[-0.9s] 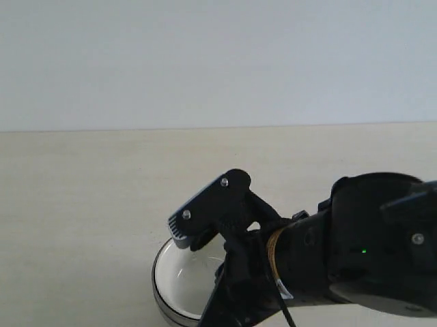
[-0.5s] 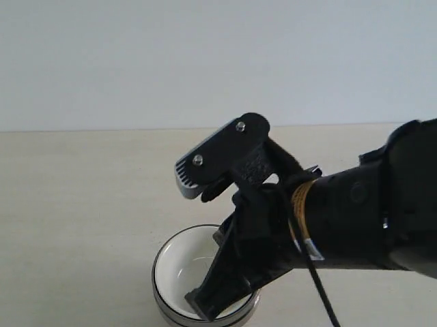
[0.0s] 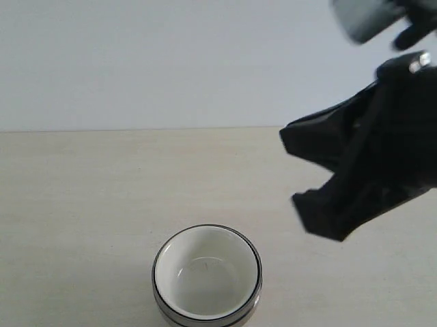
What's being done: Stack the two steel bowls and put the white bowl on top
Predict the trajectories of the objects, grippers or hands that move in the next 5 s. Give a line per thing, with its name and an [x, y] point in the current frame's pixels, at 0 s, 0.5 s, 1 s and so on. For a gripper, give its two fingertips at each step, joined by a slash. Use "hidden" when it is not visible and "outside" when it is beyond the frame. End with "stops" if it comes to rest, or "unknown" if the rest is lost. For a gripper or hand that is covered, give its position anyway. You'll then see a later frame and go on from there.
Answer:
robot's right gripper: [288, 134]/[289, 134] outside outside outside outside outside outside outside outside outside outside

